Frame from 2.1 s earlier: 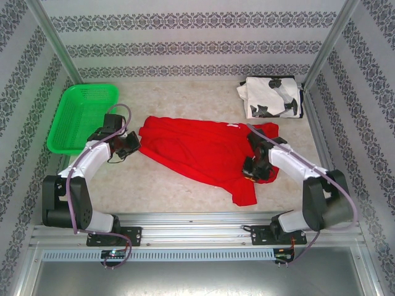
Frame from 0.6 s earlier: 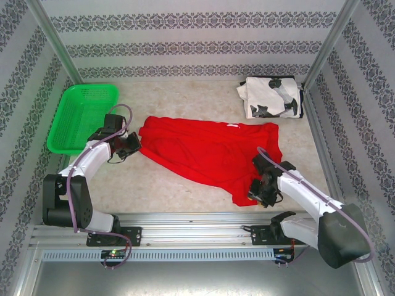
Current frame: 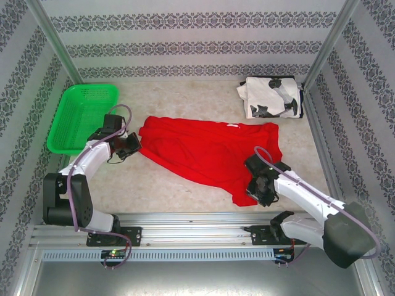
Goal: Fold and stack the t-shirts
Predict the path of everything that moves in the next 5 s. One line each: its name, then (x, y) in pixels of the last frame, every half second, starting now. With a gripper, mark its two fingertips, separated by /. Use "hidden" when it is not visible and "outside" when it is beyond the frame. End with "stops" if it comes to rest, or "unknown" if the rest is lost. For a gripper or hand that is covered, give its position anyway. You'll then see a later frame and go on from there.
robot's left gripper: (142, 147)/(142, 146) (143, 141)/(143, 141) (143, 141)/(143, 141) (143, 140)/(143, 140) (142, 138)/(142, 138) (139, 144)/(139, 144) (130, 155)/(130, 155) (129, 138)/(129, 138) (133, 132)/(133, 132) (134, 127)/(135, 127) (136, 129)/(136, 129)
robot's right gripper: (262, 186)/(269, 191) (266, 192)/(271, 199) (268, 194)/(272, 199) (270, 196)/(271, 196) (266, 184)/(266, 185) (272, 179)/(272, 180) (284, 181)/(284, 181) (284, 168)/(285, 168) (280, 150)/(280, 150) (277, 137)/(278, 137) (265, 126)/(266, 126)

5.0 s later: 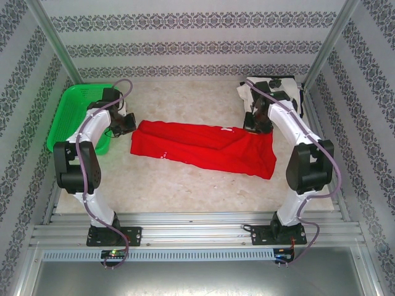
red t-shirt: (207, 147) (207, 147) (207, 147) (207, 147) (206, 145) (205, 144) (205, 142) (205, 142) (205, 142) (207, 146) (210, 158)
robot's left gripper: (136, 129)/(136, 129) (137, 126)/(137, 126) (139, 129)/(139, 129) (137, 131)/(137, 131) (133, 129)/(133, 129) (130, 129)/(144, 121) (129, 143)/(143, 134) (137, 154)/(147, 145) (143, 147)/(144, 146) (137, 151)/(137, 151) (133, 164)/(137, 161)
robot's right gripper: (265, 126)/(266, 126) (266, 122)/(267, 122) (267, 121)/(268, 121) (268, 121)/(269, 121) (268, 118)/(268, 118) (268, 113)/(268, 113) (264, 104)/(274, 107) (275, 143)/(288, 150) (275, 153)/(284, 161) (286, 159)/(287, 159) (296, 175)/(299, 178)

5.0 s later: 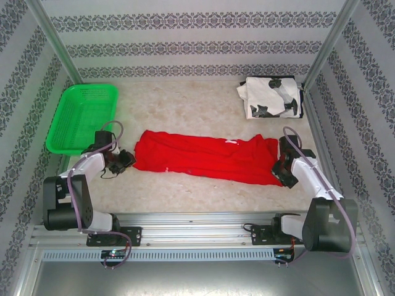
red t-shirt: (210, 158) (211, 160) (211, 160) (211, 160) (211, 160) (211, 160) (211, 160) (206, 154) (196, 150) (185, 147) (181, 146)
robot's left gripper: (133, 164)/(137, 161) (125, 149)/(136, 140) (127, 143)/(138, 135) (127, 144)/(138, 136) (130, 145)/(141, 138) (135, 153)/(148, 146) (149, 147)/(161, 145) (145, 151)/(158, 150) (127, 166)/(140, 162) (131, 145)/(145, 139) (146, 142)/(156, 140)
robot's right gripper: (296, 175)/(299, 178) (278, 153)/(284, 159) (261, 150)/(267, 155) (261, 143)/(261, 143) (246, 126)/(254, 130) (274, 141)/(285, 150) (271, 158)/(280, 164) (266, 149)/(275, 154) (238, 114)/(247, 118) (231, 88)/(244, 95) (234, 117)/(246, 124)

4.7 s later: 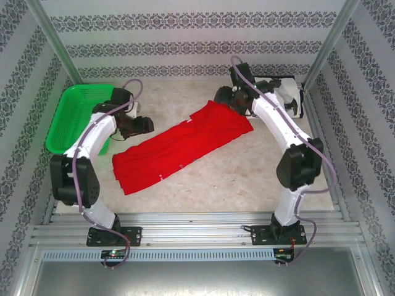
red t-shirt: (181, 146) (181, 146) (175, 147) (173, 149) (173, 149) (173, 149) (185, 146) (195, 142) (198, 141) stops
robot's left gripper: (140, 133)/(154, 129) (142, 147)/(153, 146) (137, 163)/(147, 161) (145, 174)/(155, 169) (142, 158)/(153, 154) (141, 176)/(149, 174) (156, 185)/(164, 183) (187, 180)/(195, 177) (172, 182)/(183, 178) (167, 199)/(177, 194) (168, 199)/(177, 193)
robot's right gripper: (234, 92)/(249, 100) (233, 121)/(243, 126) (223, 105)/(232, 112) (210, 85)/(217, 96) (205, 93)/(217, 101) (206, 117)/(213, 122) (206, 97)/(213, 104) (220, 82)/(227, 92) (232, 124)/(244, 134) (228, 178)/(238, 186) (224, 178)/(234, 186)

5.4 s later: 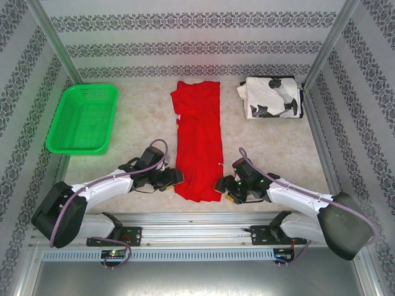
red t-shirt: (198, 141) (198, 141) (198, 141) (198, 141) (198, 141) (197, 141) (197, 143) (198, 141) (198, 133) (198, 126) (198, 121)
robot's left gripper: (178, 186)/(186, 182) (174, 194)/(181, 190) (181, 190)/(182, 189) (180, 191)/(180, 191) (179, 193)/(179, 193) (177, 193)/(177, 193) (174, 195)/(174, 195) (178, 191)/(178, 191) (181, 145)/(181, 145) (181, 124)/(181, 124) (182, 117)/(182, 117)
robot's right gripper: (224, 178)/(233, 186) (223, 181)/(232, 188) (222, 182)/(231, 188) (217, 181)/(225, 186) (214, 181)/(221, 186) (212, 184)/(215, 186) (221, 185)/(222, 185) (226, 176)/(226, 176) (227, 139)/(227, 139) (225, 121)/(226, 121) (226, 114)/(226, 114)

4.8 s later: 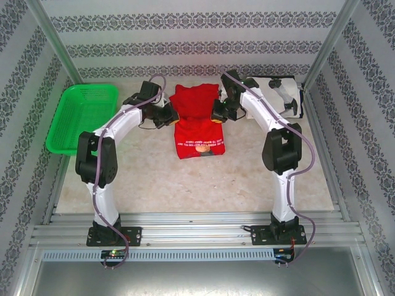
red t-shirt: (198, 121) (198, 121) (198, 120) (198, 120) (198, 120) (198, 120) (197, 120) (197, 120) (193, 122) (190, 133) (189, 139)
robot's left gripper: (181, 119)/(181, 119) (182, 118)/(182, 118) (181, 119)/(188, 113) (174, 107)/(184, 99) (175, 155)/(182, 150) (182, 154)/(188, 150) (186, 157)/(191, 153) (186, 150)/(187, 149) (181, 156)/(182, 155) (174, 167)/(176, 166) (171, 167)/(172, 166)
robot's right gripper: (225, 115)/(226, 115) (225, 114)/(225, 114) (223, 111)/(229, 114) (229, 91)/(237, 96) (227, 138)/(234, 142) (228, 142)/(234, 146) (227, 142)/(234, 147) (229, 145)/(229, 145) (231, 141)/(231, 141) (225, 154)/(225, 155) (223, 153)/(224, 153)

